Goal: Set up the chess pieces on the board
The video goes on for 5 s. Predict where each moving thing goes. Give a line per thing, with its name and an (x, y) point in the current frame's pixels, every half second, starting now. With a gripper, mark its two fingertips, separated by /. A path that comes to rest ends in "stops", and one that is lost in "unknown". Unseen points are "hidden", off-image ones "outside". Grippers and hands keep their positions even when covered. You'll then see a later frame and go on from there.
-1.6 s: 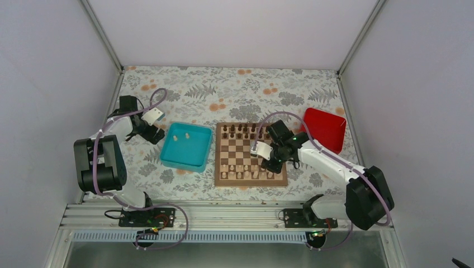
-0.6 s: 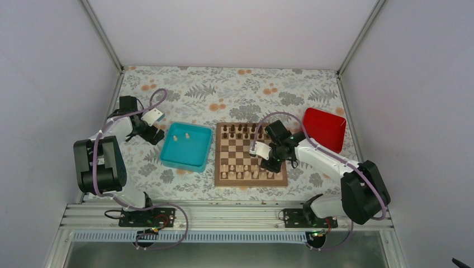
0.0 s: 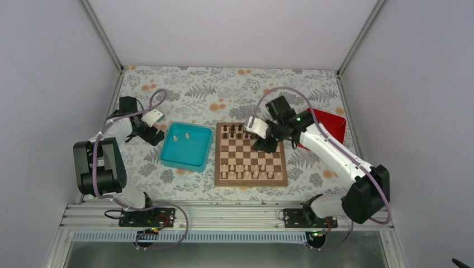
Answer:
robot's right gripper: (253, 148)/(256, 137) (210, 137)/(212, 124) (193, 139)/(194, 127) (187, 140)/(189, 128) (186, 141)/(188, 131) (189, 137)/(189, 134) (194, 132)/(194, 131) (237, 131)/(237, 129) (268, 155)/(268, 154) (271, 167)/(271, 166) (270, 167)/(270, 166)

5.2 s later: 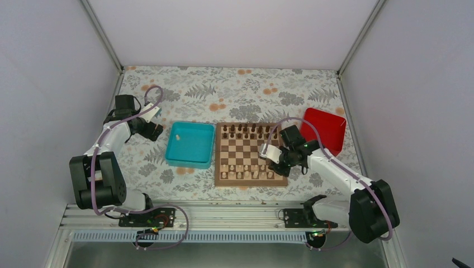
robot's left gripper: (144, 119)/(162, 131) (144, 119)/(162, 131) (144, 120)/(162, 131) (143, 120)/(162, 131) (155, 104)/(172, 122) (171, 120)/(178, 139) (182, 116)/(181, 133) (183, 120)/(180, 135) (181, 125)/(178, 139) (181, 131)/(179, 143) (180, 134)/(179, 143)
robot's right gripper: (270, 167)/(270, 166) (269, 165)/(270, 164) (270, 167)/(271, 162) (270, 157)/(276, 142) (291, 124)/(311, 110) (289, 125)/(309, 112) (284, 130)/(303, 116) (283, 133)/(302, 118) (283, 135)/(301, 120) stops

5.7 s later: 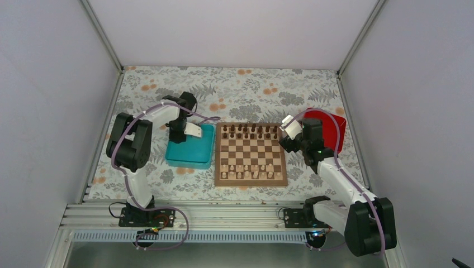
robot's left gripper: (179, 134)/(178, 142) (178, 136)/(178, 139) (184, 134)/(184, 136) (230, 125)/(229, 127) (268, 142)/(267, 143) (280, 157)/(279, 158) (278, 163)/(277, 164) (281, 167)/(280, 168) stops
robot's right gripper: (282, 137)/(300, 122) (282, 137)/(299, 122) (282, 137)/(300, 122) (301, 126)/(323, 115) (321, 123)/(346, 118) (323, 124)/(348, 120) (322, 125)/(346, 120) stops

